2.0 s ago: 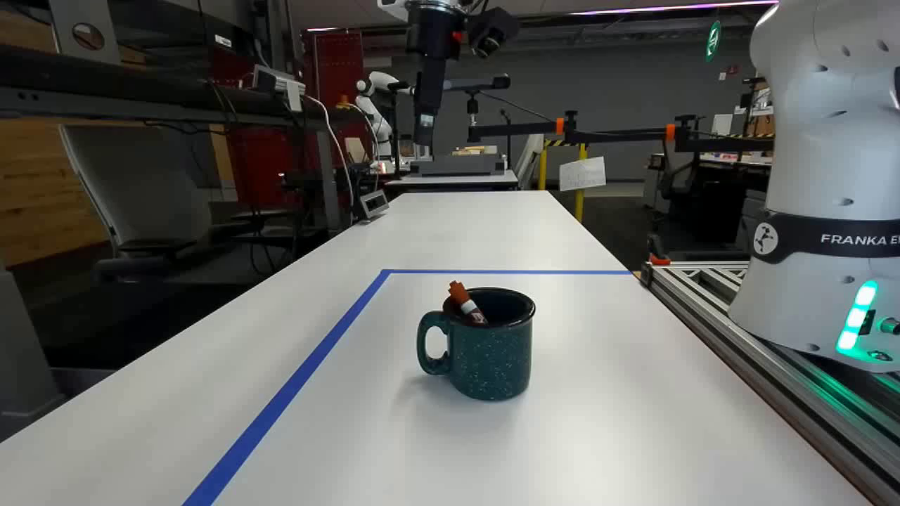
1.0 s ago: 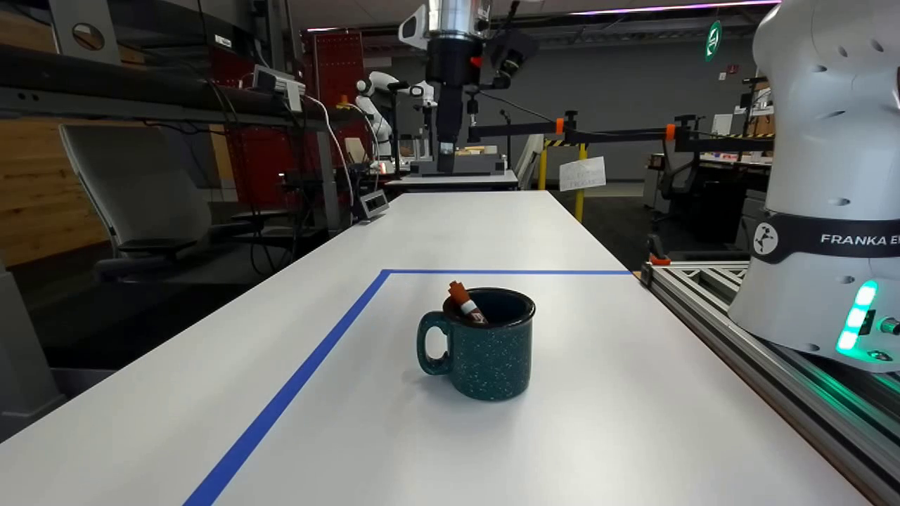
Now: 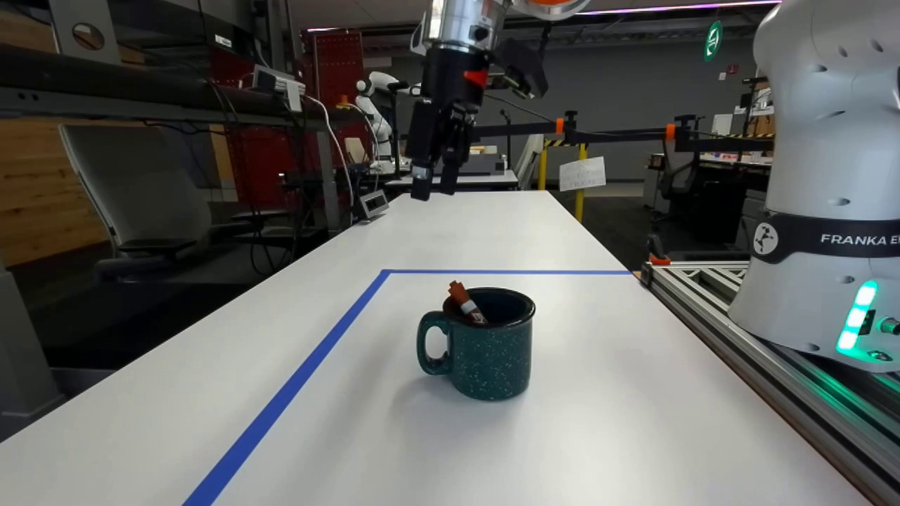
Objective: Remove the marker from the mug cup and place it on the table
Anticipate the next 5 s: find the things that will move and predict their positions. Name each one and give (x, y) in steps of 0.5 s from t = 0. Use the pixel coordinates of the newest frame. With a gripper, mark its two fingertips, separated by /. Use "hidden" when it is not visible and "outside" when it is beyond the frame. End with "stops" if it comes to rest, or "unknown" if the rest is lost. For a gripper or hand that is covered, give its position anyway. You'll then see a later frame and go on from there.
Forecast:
gripper: (445, 194)/(421, 200) (454, 225)/(433, 243) (454, 232)/(429, 250) (445, 230)/(422, 250) (453, 236)/(427, 259) (471, 249)/(447, 276) (479, 275)/(454, 302) (475, 281)/(450, 308) (470, 288)/(449, 309) (465, 290)/(450, 306) (463, 290)/(449, 303)

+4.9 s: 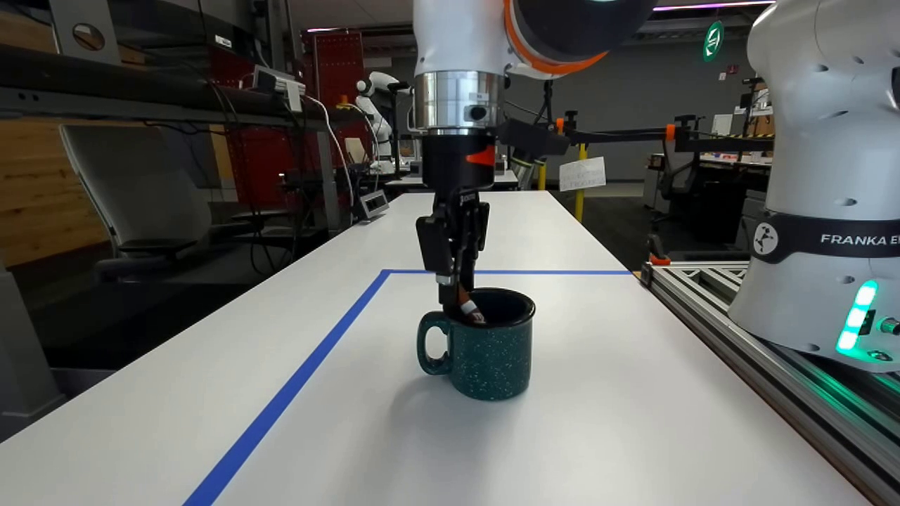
brown Expo marker: (484, 326) (484, 325) (482, 316) (484, 273) (443, 216) (449, 256) (461, 290) (450, 303) (444, 311) (438, 322) (426, 332)
gripper: (463, 290)/(449, 303) (458, 294)/(450, 300) (458, 282)/(453, 288) (464, 239)/(458, 243) (429, 185)/(419, 185) (433, 222)/(424, 224) (446, 265)/(439, 270) (430, 286)/(423, 290) (423, 301)/(416, 305) (427, 294)/(408, 307) (438, 267)/(412, 287)

